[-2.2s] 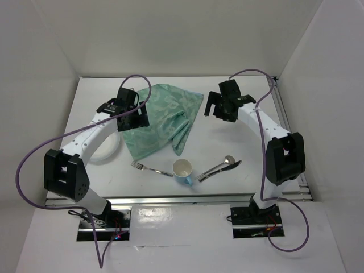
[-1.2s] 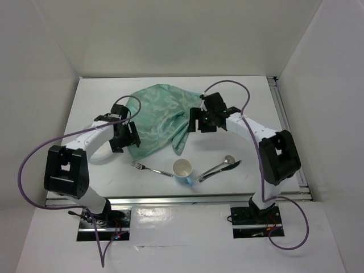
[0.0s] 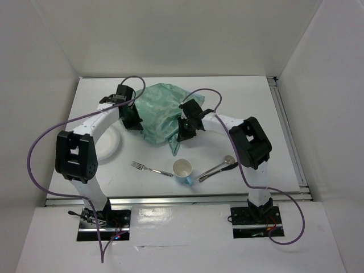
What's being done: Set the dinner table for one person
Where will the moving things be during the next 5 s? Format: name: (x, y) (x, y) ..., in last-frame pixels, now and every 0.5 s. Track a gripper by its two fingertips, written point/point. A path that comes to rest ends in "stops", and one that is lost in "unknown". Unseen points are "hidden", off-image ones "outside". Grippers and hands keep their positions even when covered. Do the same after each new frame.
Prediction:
green patterned cloth placemat: (167, 114) (171, 109) (180, 111) (182, 122) (178, 123) (174, 124) (173, 124) (173, 115) (175, 106) (180, 115) (182, 122)
robot's left gripper: (141, 129)/(141, 129) (139, 106)/(139, 106) (137, 118)/(137, 118) (136, 128)/(136, 128) (123, 131)/(123, 131) (118, 130)/(118, 130) (118, 130)/(118, 130) (120, 116)/(120, 116) (112, 87)/(112, 87) (112, 82)/(112, 82) (126, 99)/(139, 91)
robot's right gripper: (178, 140)/(179, 140) (198, 118)/(198, 118) (222, 115)/(226, 115) (226, 143)/(233, 149) (219, 145)/(225, 152) (213, 149)/(219, 156) (211, 152)/(217, 160) (220, 126)/(220, 126) (244, 75)/(244, 75) (244, 72)/(244, 72) (216, 84)/(227, 91)

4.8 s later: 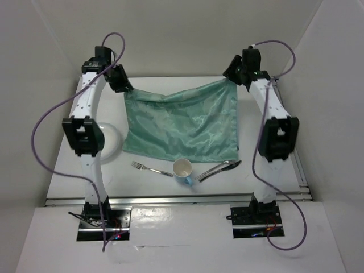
white plate: (98, 142) (98, 142) (98, 142) (98, 142) (98, 142) (98, 142) (98, 142) (98, 142) (99, 141) (101, 136) (111, 114)
robot's left gripper: (127, 90)/(132, 88) (130, 92)/(130, 92) (143, 125)/(143, 125) (140, 137)/(140, 137) (133, 139)/(133, 139) (117, 127)/(120, 126) (89, 143)/(97, 134) (88, 164)/(96, 149) (95, 162)/(99, 150) (95, 154)/(97, 149) (96, 121)/(98, 119)
robot's right gripper: (224, 74)/(230, 78) (223, 100)/(225, 102) (225, 120)/(225, 120) (225, 128)/(225, 128) (222, 129)/(222, 129) (220, 129)/(220, 129) (217, 129)/(218, 129) (213, 108)/(227, 112) (216, 104)/(231, 109) stops

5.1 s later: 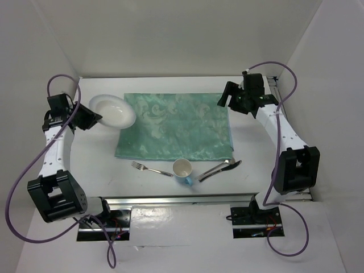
white plate: (112, 111) (164, 113) (174, 118) (175, 122) stops
blue mug: (183, 171) (183, 171) (183, 171) (183, 171) (183, 169) (188, 149) (209, 99) (214, 100) stops
metal fork: (152, 169) (152, 169) (152, 169) (152, 169) (152, 169) (152, 169) (152, 169) (152, 169) (152, 169) (152, 169) (148, 160)
robot's left gripper: (99, 118)/(101, 116) (147, 112)/(148, 111) (162, 118)/(163, 116) (156, 130)/(167, 124) (139, 115)/(153, 109) (124, 108)/(138, 102) (133, 142)/(147, 136) (136, 158)/(151, 152) (139, 167)/(153, 159) (147, 174)/(158, 165) (150, 171)/(150, 171)
robot's right gripper: (219, 104)/(233, 108) (220, 107)/(235, 112) (221, 116)/(236, 120) (189, 145)/(204, 143) (181, 163)/(191, 160) (191, 147)/(192, 146) (218, 97)/(219, 97) (221, 101)/(222, 101) (211, 98)/(227, 102) (221, 77)/(240, 83) (224, 81)/(243, 85)

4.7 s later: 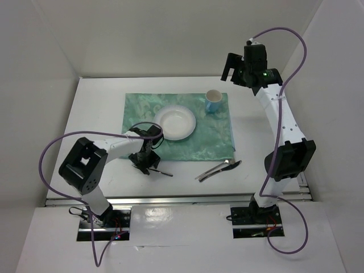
metal fork: (152, 169) (144, 152) (139, 137) (143, 132) stops
metal table knife: (221, 171) (221, 171) (221, 171) (221, 171) (221, 171) (221, 171) (223, 173) (225, 174) (224, 173) (230, 168) (224, 151)
robot's left gripper: (148, 174)/(155, 168) (143, 165)/(143, 165) (139, 132)/(139, 132) (142, 124)/(142, 124) (140, 127)/(151, 128) (133, 120)/(145, 119) (132, 123)/(144, 122) (132, 123)/(144, 123) (131, 125)/(143, 124) stops
robot's right gripper: (223, 76)/(242, 81) (225, 85)/(244, 89) (230, 118)/(249, 123) (223, 147)/(237, 154) (215, 167)/(226, 174) (215, 169)/(224, 175) (219, 170)/(223, 174) (222, 172)/(229, 178) (221, 173)/(225, 177) (232, 171)/(234, 173) (218, 136)/(221, 136)

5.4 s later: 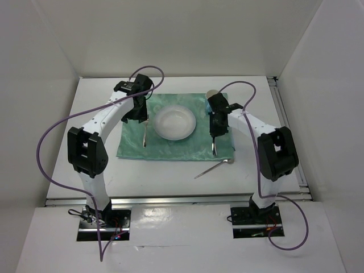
metal spoon: (216, 166) (216, 166) (216, 166) (216, 166) (217, 166) (225, 165) (223, 150) (220, 136) stops
robot's left gripper: (127, 122)/(139, 121) (126, 122)/(138, 121) (125, 121)/(138, 121) (125, 121)/(138, 120) (125, 121)/(137, 121) (125, 121)/(137, 121) (124, 121)/(136, 121) (122, 120)/(135, 120) (122, 121)/(135, 120) (122, 111)/(141, 107) (121, 104)/(140, 100)
robot's right gripper: (213, 135)/(215, 135) (207, 134)/(213, 134) (213, 133)/(224, 135) (211, 158)/(224, 163) (211, 165)/(219, 168) (227, 165)/(229, 166) (213, 128)/(214, 128) (218, 131)/(219, 131) (217, 124)/(229, 125) (250, 107)/(268, 118) (254, 113)/(273, 123)

